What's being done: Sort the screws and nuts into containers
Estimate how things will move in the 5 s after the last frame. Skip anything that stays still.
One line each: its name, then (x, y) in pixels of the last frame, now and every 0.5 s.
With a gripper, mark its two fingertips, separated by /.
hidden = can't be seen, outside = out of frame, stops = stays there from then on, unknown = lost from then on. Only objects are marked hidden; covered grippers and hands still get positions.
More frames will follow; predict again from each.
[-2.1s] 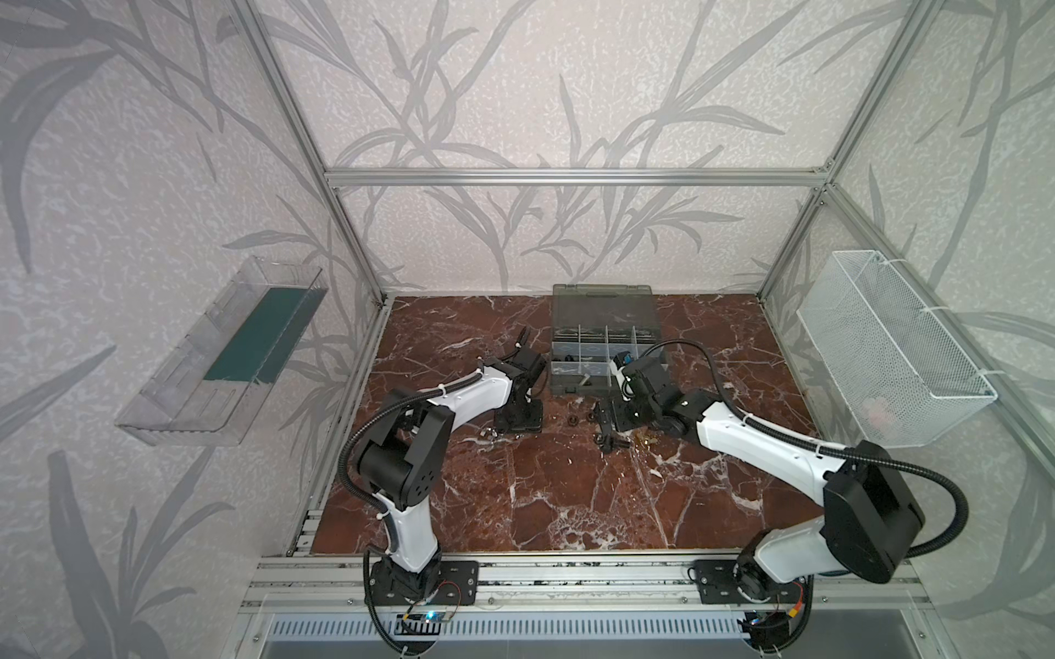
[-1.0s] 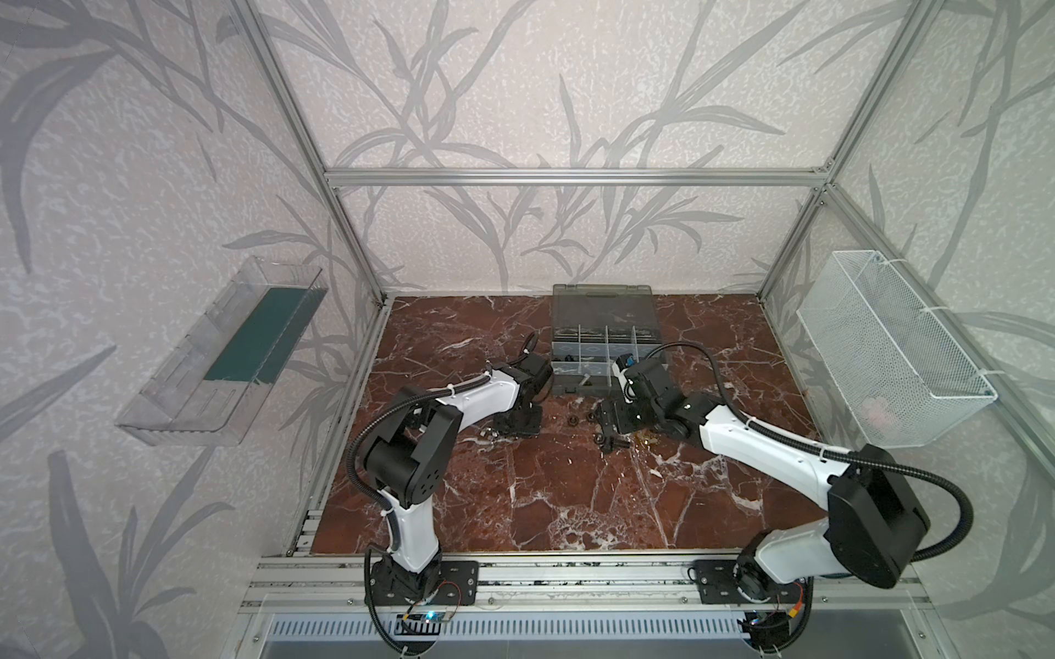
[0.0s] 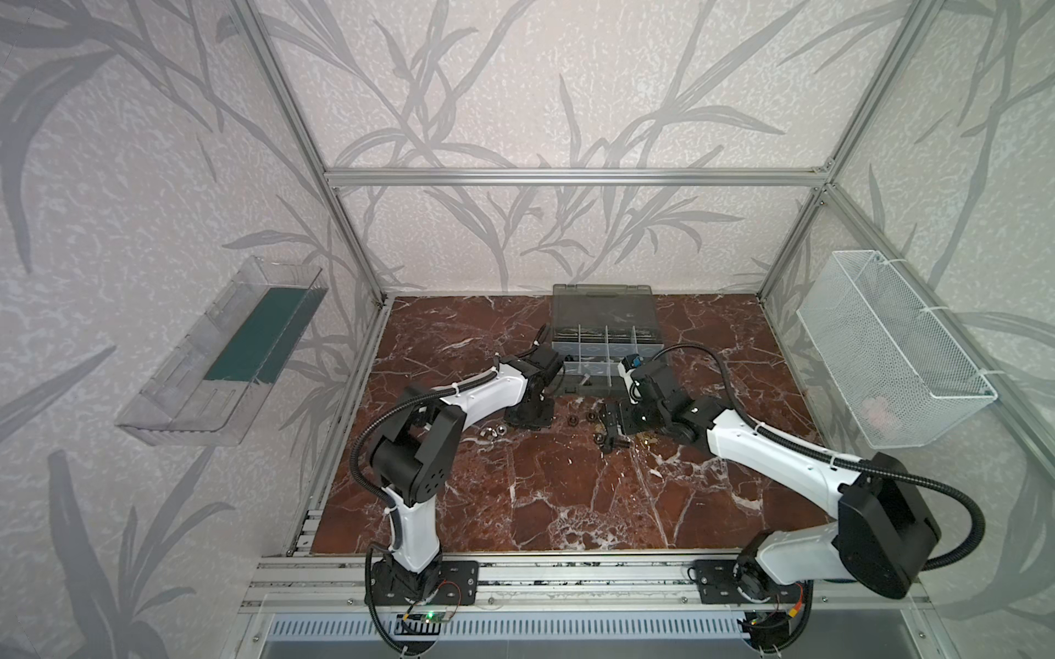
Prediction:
silver nut: (513, 427) (526, 409) hidden hidden hidden hidden hidden hidden hidden hidden hidden
left gripper: (509, 425)/(516, 428) (525, 405)/(531, 408) (557, 371)/(564, 372) (575, 358)/(582, 358) (579, 359)/(587, 359) (570, 347)/(580, 347) (531, 390)/(540, 383) (508, 442)/(519, 430) (502, 445)/(514, 435) (496, 446)/(510, 439) (495, 446)/(506, 441)
right gripper: (608, 433)/(605, 405) (614, 427)/(611, 399) (625, 410)/(623, 382) (631, 409)/(630, 381) (633, 407)/(631, 379) (629, 410)/(627, 382) (612, 425)/(609, 397) (603, 433)/(598, 405) stops

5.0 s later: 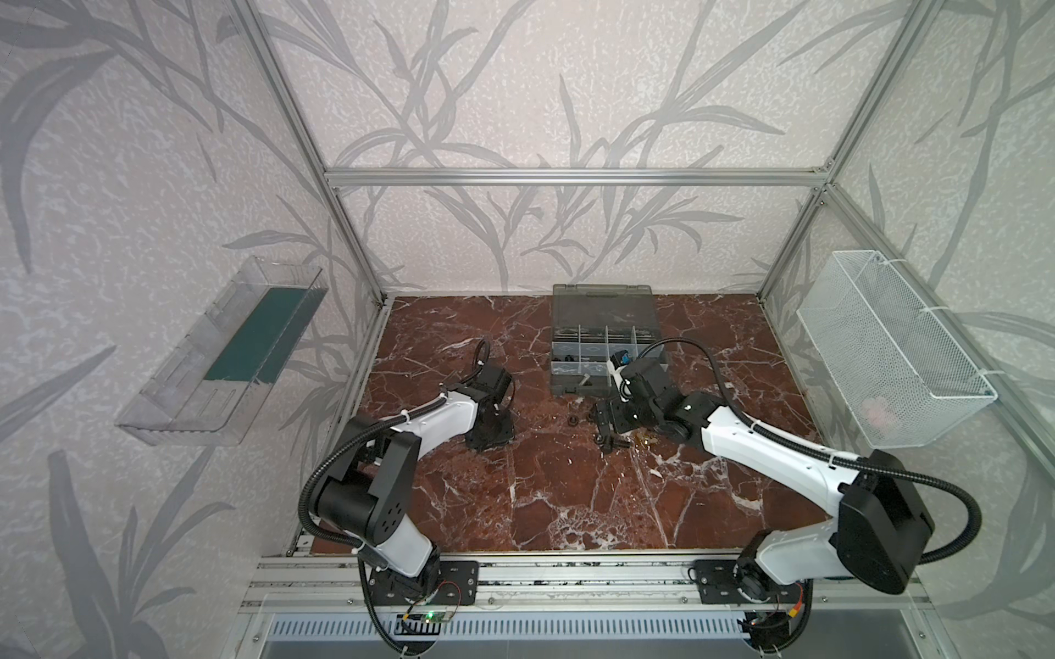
left gripper: (495, 446)/(506, 442) (495, 446)/(503, 442) (495, 445)/(501, 442) (496, 442)/(502, 439) (504, 425)/(511, 422) (541, 381)/(546, 376) (585, 354)/(590, 351) (591, 359)/(596, 355) (599, 356)/(603, 345) (605, 350)/(606, 329) (576, 358)/(576, 332)
right gripper: (600, 433)/(595, 405) (600, 433)/(595, 405) (600, 433)/(595, 405) (600, 433)/(595, 405) (603, 432)/(598, 404) (618, 417)/(615, 389) (640, 402)/(638, 372) (650, 403)/(648, 374) (652, 405)/(650, 375) (650, 407)/(648, 378) (630, 415)/(628, 385)

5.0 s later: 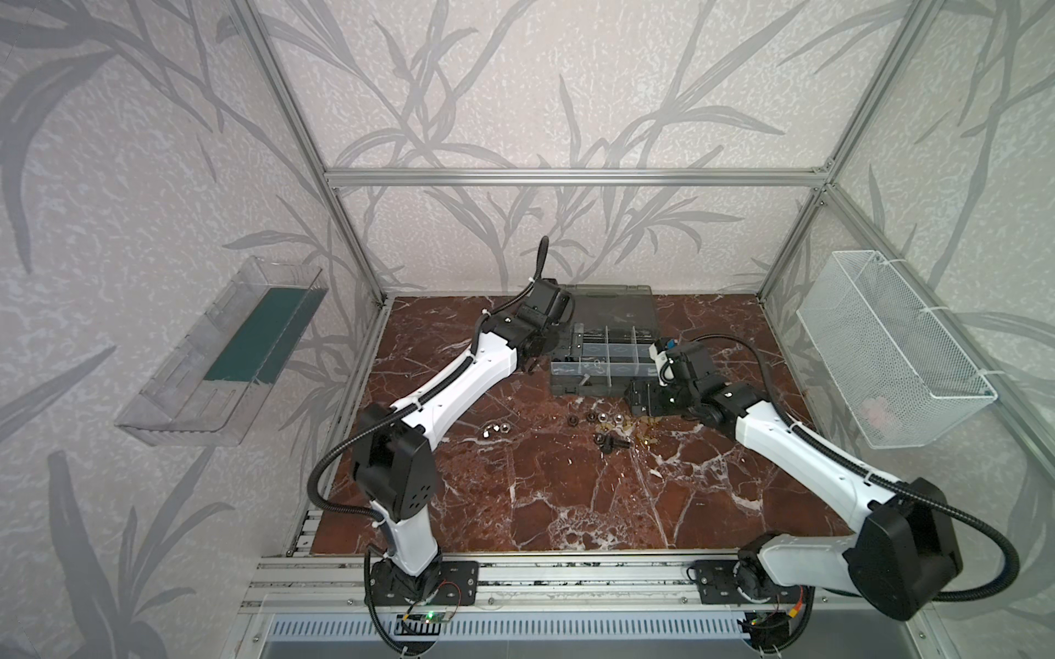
left gripper: (579, 356)/(579, 329) (541, 392)/(542, 364) (551, 408)/(551, 380) (556, 405)/(556, 377) (557, 405)/(557, 377) (560, 404)/(560, 376) (568, 397)/(567, 370) (575, 390)/(574, 364) (574, 390)/(573, 363) (571, 392)/(570, 364) (552, 397)/(550, 371)
right gripper: (631, 414)/(630, 384) (607, 430)/(603, 407) (612, 433)/(607, 418) (611, 431)/(606, 420) (610, 428)/(605, 422) (611, 422)/(606, 417) (619, 389)/(614, 383) (626, 356)/(622, 349) (626, 360)/(620, 354) (624, 362)/(617, 354) (611, 358)/(607, 338)

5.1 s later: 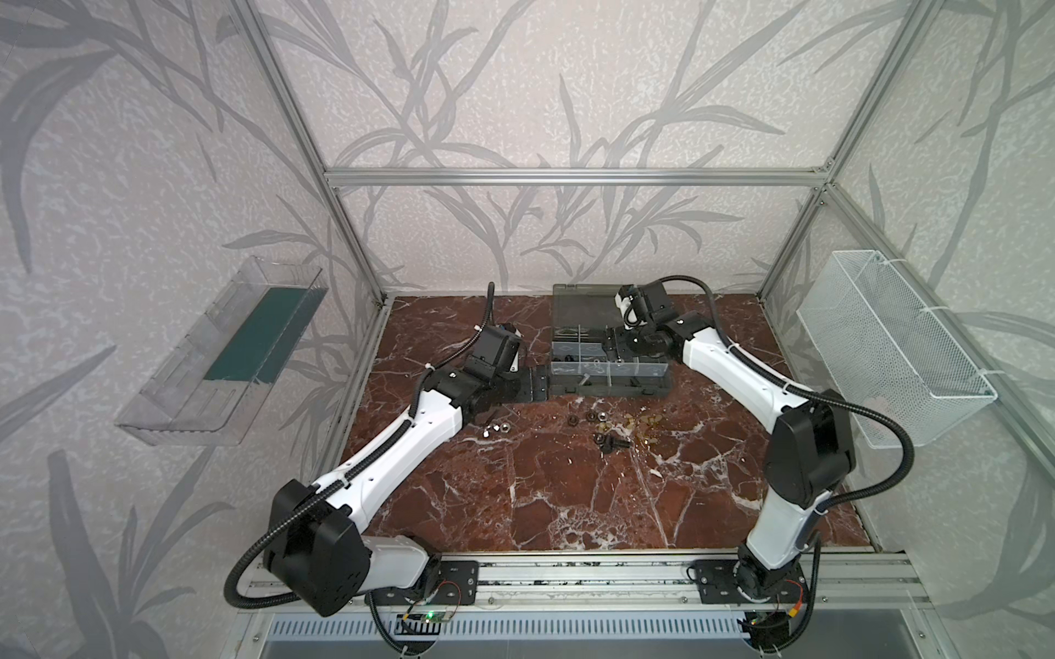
left gripper: (547, 399)/(546, 372) (513, 410)/(508, 384) (519, 417)/(513, 392) (524, 416)/(517, 392) (528, 415)/(522, 392) (521, 419)/(516, 397) (513, 424)/(509, 403) (507, 425)/(508, 409) (502, 426)/(507, 415) stops
right gripper: (608, 358)/(605, 334) (580, 422)/(570, 395) (584, 440)/(570, 417) stops

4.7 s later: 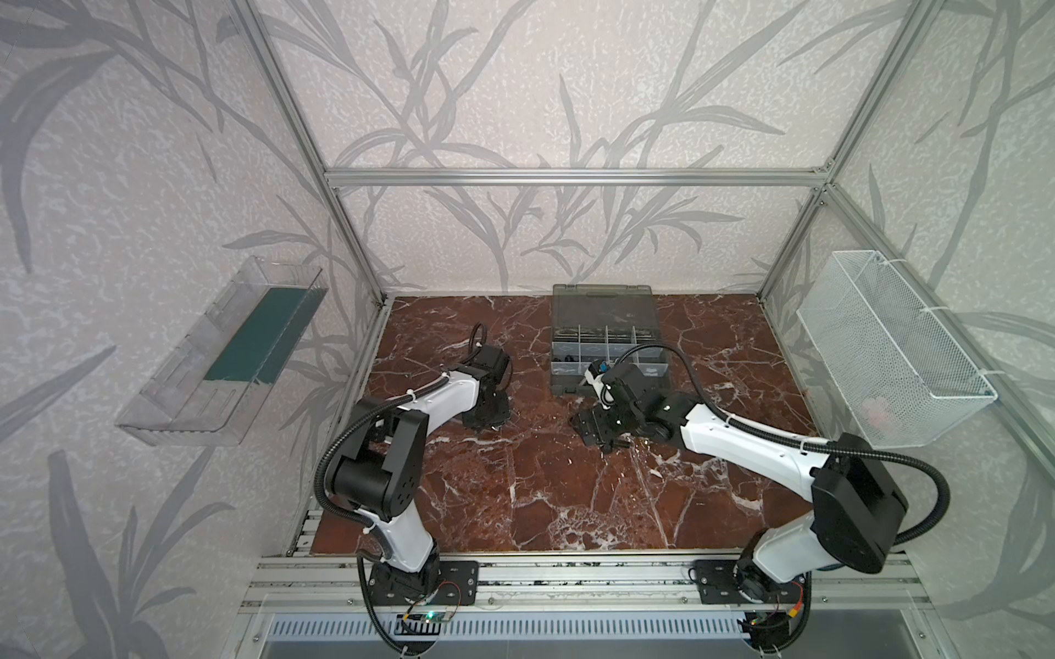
left gripper: (496, 427)/(503, 420) (493, 429)/(501, 422) (491, 430)/(499, 424) (491, 430)/(498, 425) (491, 430)/(498, 425) (504, 418)/(510, 413) (534, 388)/(540, 383) (565, 358)/(570, 353) (592, 356)/(597, 351) (597, 357)/(602, 350) (604, 353)/(608, 337)
right gripper: (585, 443)/(572, 420) (585, 444)/(571, 421) (585, 445)/(570, 422) (585, 445)/(570, 422) (585, 445)/(570, 422) (592, 439)/(580, 415) (610, 424)/(603, 398) (628, 409)/(626, 381) (640, 412)/(638, 382) stops

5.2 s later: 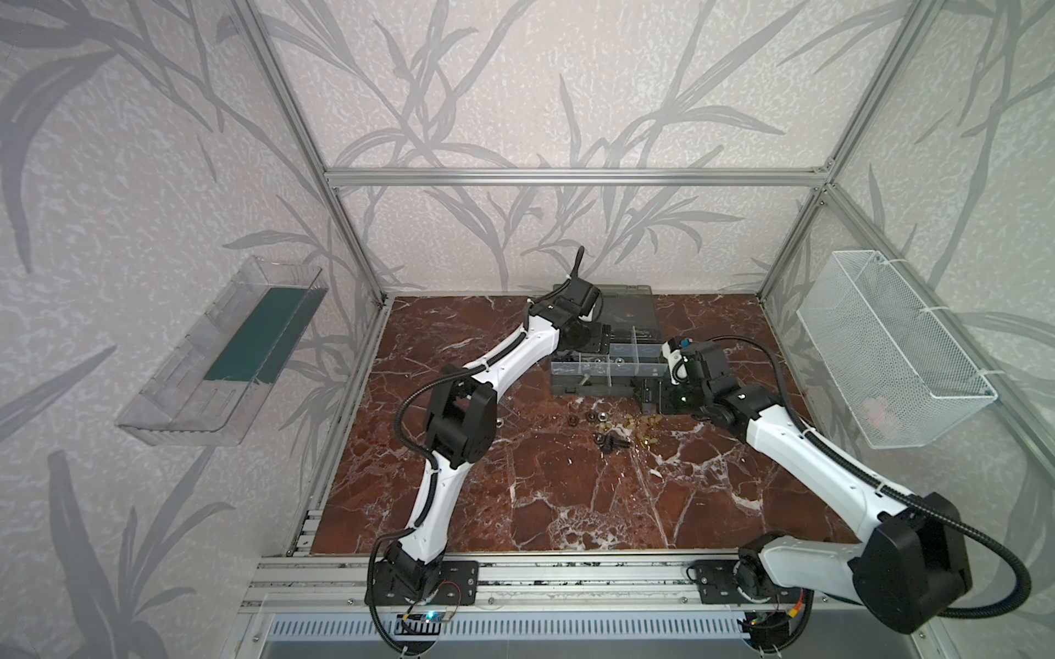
left gripper: (607, 351)/(610, 331) (580, 359)/(580, 331) (557, 397)/(556, 369) (558, 393)/(553, 367) (560, 392)/(552, 367) (561, 391)/(552, 367) (562, 389)/(552, 366) (562, 388)/(552, 366) (562, 387)/(552, 366) (573, 378)/(563, 356) (577, 374)/(567, 353)
right gripper: (641, 412)/(640, 382) (625, 425)/(622, 397) (607, 430)/(602, 410) (599, 425)/(592, 409) (597, 424)/(590, 413) (596, 424)/(590, 416) (595, 422)/(590, 415) (595, 413)/(590, 406) (595, 404)/(590, 397) (621, 371)/(616, 365) (627, 360)/(621, 355)

